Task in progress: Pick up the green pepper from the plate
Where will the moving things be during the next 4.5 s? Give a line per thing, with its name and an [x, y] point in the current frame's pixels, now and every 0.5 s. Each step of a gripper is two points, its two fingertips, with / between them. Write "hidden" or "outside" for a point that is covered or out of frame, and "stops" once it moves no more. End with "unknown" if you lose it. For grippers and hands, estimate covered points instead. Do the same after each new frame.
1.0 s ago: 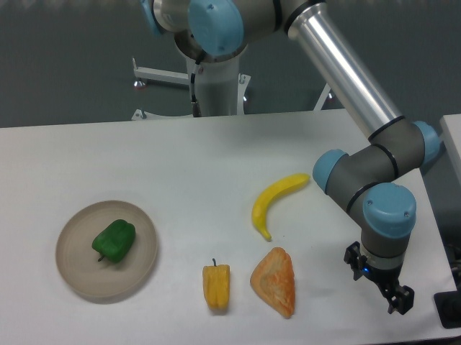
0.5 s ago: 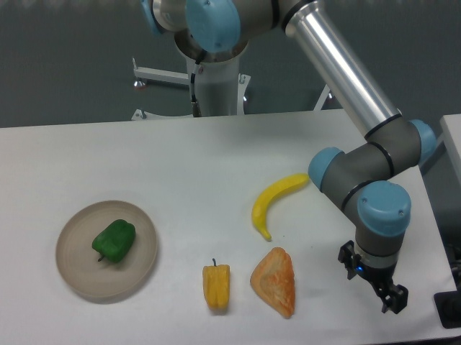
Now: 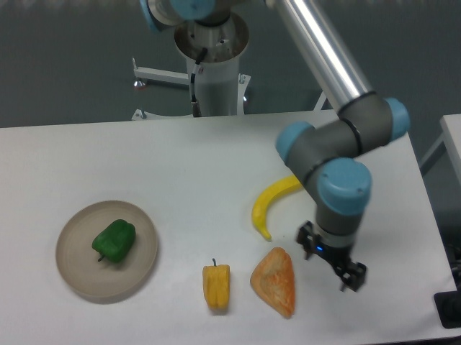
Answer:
green pepper: [115, 241] [115, 241] [115, 241] [115, 241] [115, 241] [109, 240] [110, 242] [153, 246] [218, 244] [249, 239]
gripper: [349, 289]/[315, 260] [263, 256]/[226, 235] [196, 233]/[156, 219] [149, 234]/[112, 219] [131, 241]/[96, 225] [126, 241]/[97, 227] [115, 240]/[106, 235] [157, 245]/[147, 241] [234, 241]/[224, 236] [266, 235]/[257, 229]

